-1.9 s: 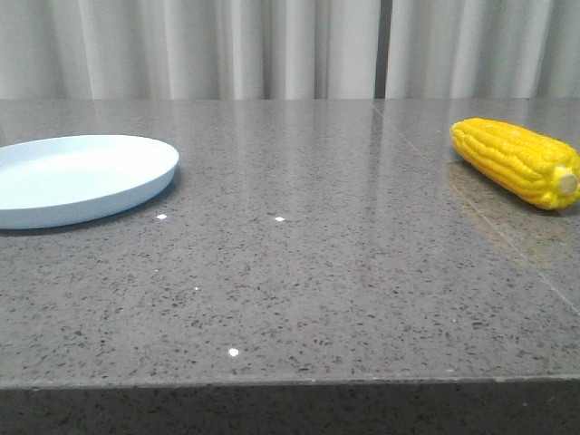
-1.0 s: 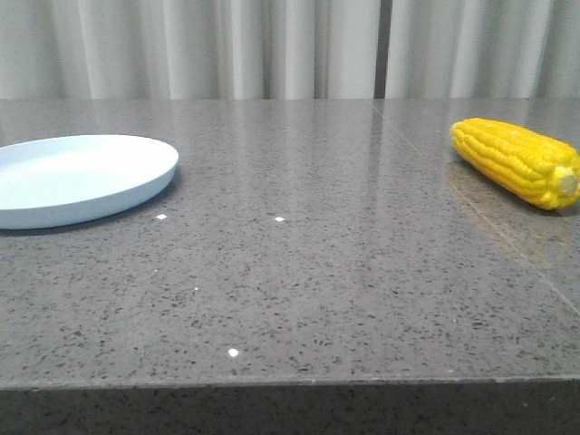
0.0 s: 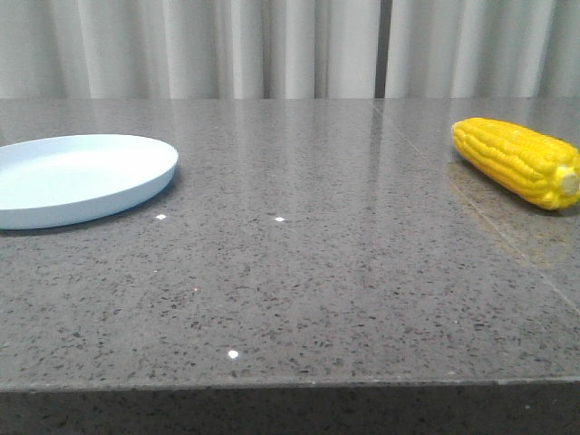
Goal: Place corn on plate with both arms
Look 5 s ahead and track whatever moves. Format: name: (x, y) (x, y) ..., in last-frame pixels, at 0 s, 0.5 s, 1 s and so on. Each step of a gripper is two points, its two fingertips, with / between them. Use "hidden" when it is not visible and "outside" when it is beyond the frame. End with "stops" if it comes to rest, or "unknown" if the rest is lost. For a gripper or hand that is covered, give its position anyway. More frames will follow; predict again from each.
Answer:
light blue plate: (65, 180) (65, 180) (65, 180) (68, 181) (74, 181) (166, 127) (232, 191) (237, 195) stops
robot's left gripper: outside outside outside outside outside (63, 91)/(65, 91) (136, 158)/(140, 158) (45, 66)/(73, 64) outside outside outside

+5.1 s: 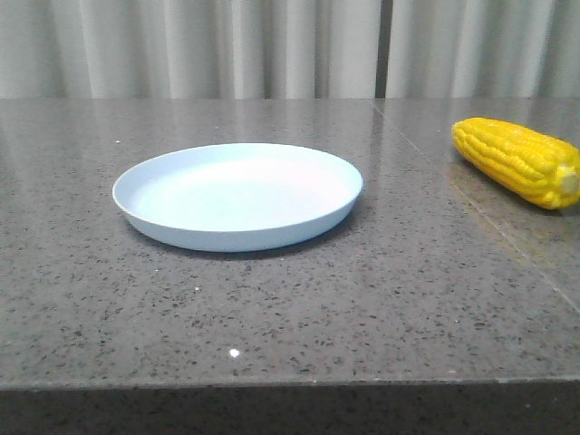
yellow corn cob: (518, 162) (518, 162) (520, 161) (480, 80) (357, 63) (277, 144) (255, 162) (240, 173) stops
robot's right gripper: outside (487, 110)/(559, 120) (495, 150)/(538, 156) (495, 23)/(542, 33) (300, 59)/(352, 70) (252, 134)/(302, 142) (241, 144)/(301, 154) (247, 57)/(330, 76) outside outside outside

